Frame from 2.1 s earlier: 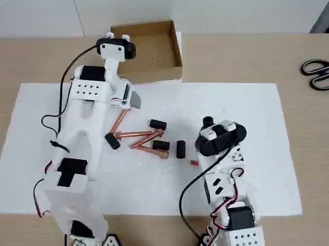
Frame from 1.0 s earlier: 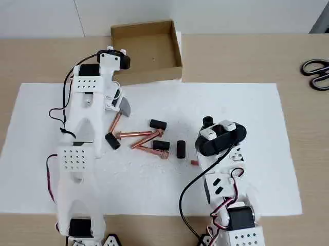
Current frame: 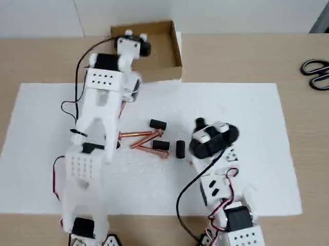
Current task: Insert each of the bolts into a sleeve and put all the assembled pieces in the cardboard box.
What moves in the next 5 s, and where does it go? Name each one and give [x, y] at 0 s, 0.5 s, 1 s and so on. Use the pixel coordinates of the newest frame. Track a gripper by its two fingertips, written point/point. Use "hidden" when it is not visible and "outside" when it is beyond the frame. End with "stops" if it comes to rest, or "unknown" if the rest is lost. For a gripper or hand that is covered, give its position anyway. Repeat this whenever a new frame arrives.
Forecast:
copper bolt: [124, 103] [153, 113] [147, 114] [150, 117] [152, 119] [148, 116] [153, 118] [158, 119] [159, 121] [163, 123] [165, 122]
black sleeve: [201, 126] [180, 131] [180, 131] [172, 137] [166, 140] [170, 136] [171, 136] stops
left gripper: [124, 95]/[131, 98] [150, 103]/[159, 105] [135, 103]/[147, 103] [136, 105]/[148, 103] [138, 107]/[151, 105] [133, 105]/[146, 103] [139, 107]/[152, 104] [144, 108]/[156, 106] [146, 110]/[158, 108] [150, 111]/[163, 110] [152, 109]/[165, 109]
right gripper: [196, 129]/[207, 127] [175, 135]/[186, 131] [175, 135]/[186, 131] [168, 141]/[177, 134] [163, 144]/[172, 136] [167, 140]/[176, 133] [167, 140]/[176, 133] stops

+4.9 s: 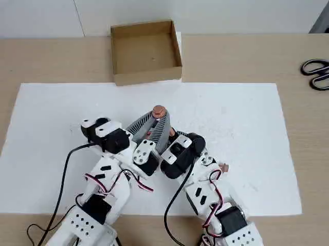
copper bolt: [166, 124] [160, 114] [157, 114] [159, 115] [162, 121] [164, 126] [166, 130] hidden [173, 140] [195, 114] [193, 59]
black sleeve: [174, 135] [172, 135] [172, 135] [172, 135] [171, 136] [171, 136] [171, 136] [171, 136] [172, 136] [194, 113] [193, 59]
left gripper: [154, 111]/[166, 111] [147, 101]/[160, 100] [144, 101]/[156, 100] [147, 101]/[159, 100] [149, 108]/[162, 107] [152, 115]/[164, 114] [151, 116]/[168, 117] [146, 109]/[176, 114] [119, 89]/[157, 94] [97, 100]/[103, 100] [97, 100]/[103, 100]
right gripper: [169, 139]/[179, 132] [167, 139]/[177, 132] [167, 139]/[177, 132] [167, 139]/[177, 132] [167, 140]/[177, 133] [166, 140]/[177, 133] [166, 140]/[177, 133] [167, 140]/[177, 133] [167, 139]/[177, 132] [188, 113]/[200, 107] [187, 62]/[198, 56]

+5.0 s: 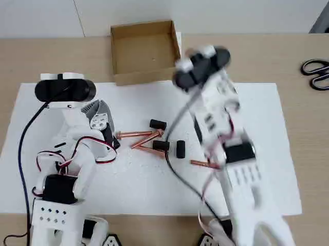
copper bolt: [193, 59] hidden hidden hidden hidden hidden [131, 66] [129, 69] stops
black sleeve: [193, 59] hidden hidden hidden hidden hidden [136, 68] [132, 70] stops
left gripper: [97, 100]/[103, 100] [99, 104]/[104, 104] [99, 104]/[104, 104] [99, 104]/[104, 104] [99, 104]/[104, 104] [96, 102]/[102, 102] [95, 104]/[100, 105] [100, 110]/[105, 111] [113, 114]/[118, 114] [113, 115]/[118, 115] [114, 120]/[118, 120]
right gripper: [187, 62]/[198, 56] [159, 31]/[169, 27] [152, 38]/[166, 30] [146, 46]/[162, 34] [140, 53]/[159, 37] [144, 39]/[168, 20] [186, 42]/[206, 22] [244, 77]/[258, 62] [240, 120]/[263, 115] [205, 128]/[232, 126] [177, 137]/[199, 134]

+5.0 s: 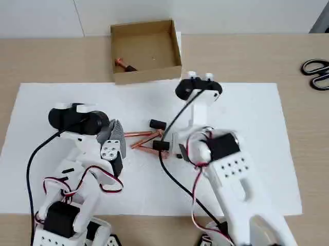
black sleeve: [181, 149] [181, 149] [181, 149] [181, 149] [181, 149] [185, 149] [203, 143] [234, 133] [265, 126] [293, 139] [303, 151]
left gripper: [114, 120]/[118, 120] [114, 120]/[118, 120] [114, 120]/[118, 120] [114, 120]/[118, 120] [114, 120]/[118, 120] [114, 120]/[118, 120] [117, 121]/[122, 122] [127, 125]/[132, 127] [139, 128]/[144, 130] [161, 125]/[165, 129] [176, 131]/[178, 136]
right gripper: [177, 137]/[199, 134] [173, 142]/[193, 140] [172, 146]/[192, 144] [173, 148]/[189, 146] [175, 148]/[187, 147] [180, 148]/[191, 147] [197, 142]/[209, 142] [228, 132]/[241, 132] [258, 126]/[272, 127] [286, 136]/[298, 142] [297, 147]/[309, 155]

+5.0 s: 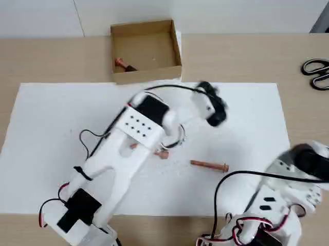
copper bolt: [210, 165] [210, 165] [210, 165] [210, 165] hidden hidden [198, 143] [190, 109] hidden [120, 115] [133, 111]
black sleeve: [303, 151] hidden hidden hidden hidden hidden hidden [320, 164] [244, 136] [187, 131] [178, 128]
left gripper: [176, 131]/[178, 136] [198, 149]/[198, 158] [214, 150]/[212, 163] [221, 159]/[216, 175] [220, 162]/[217, 175] [219, 165]/[217, 175] [212, 148]/[211, 157] [200, 102]/[204, 111] [133, 84]/[141, 87] [110, 97]/[123, 97] [119, 102]/[133, 101]
right gripper: [297, 147]/[309, 155] [325, 184]/[328, 196] [326, 189]/[328, 200] [326, 189]/[328, 200] [326, 189]/[328, 200] [326, 189]/[328, 200] [326, 189]/[328, 200] [315, 169]/[325, 177] [237, 138]/[250, 138] [181, 133]/[193, 127] [172, 130]/[184, 123]

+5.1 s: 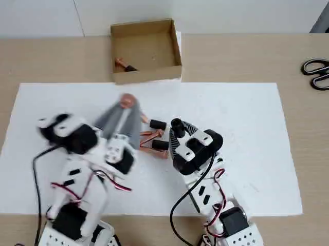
copper bolt: [137, 110] [154, 106] [162, 101] [170, 111] [170, 111] [171, 112] [173, 118] [180, 132] hidden [210, 112] [221, 89]
black sleeve: [178, 128] [178, 133] [178, 129] [179, 129] [179, 129] [179, 129] [179, 129] [179, 130] [188, 125] [209, 111] [221, 88]
left gripper: [122, 102]/[136, 101] [138, 97]/[153, 95] [148, 90]/[161, 88] [157, 98]/[170, 97] [157, 99]/[182, 105] [158, 100]/[194, 113] [159, 104]/[203, 124] [154, 107]/[196, 128] [130, 101]/[161, 112] [105, 111]/[113, 112] [118, 118]/[125, 119]
right gripper: [172, 130]/[184, 122] [172, 135]/[184, 129] [172, 131]/[184, 124] [173, 131]/[185, 122] [173, 131]/[185, 122] [173, 131]/[185, 122] [173, 131]/[185, 122] [173, 131]/[185, 123] [182, 126]/[194, 119] [202, 109]/[216, 105] [212, 86]/[229, 82]

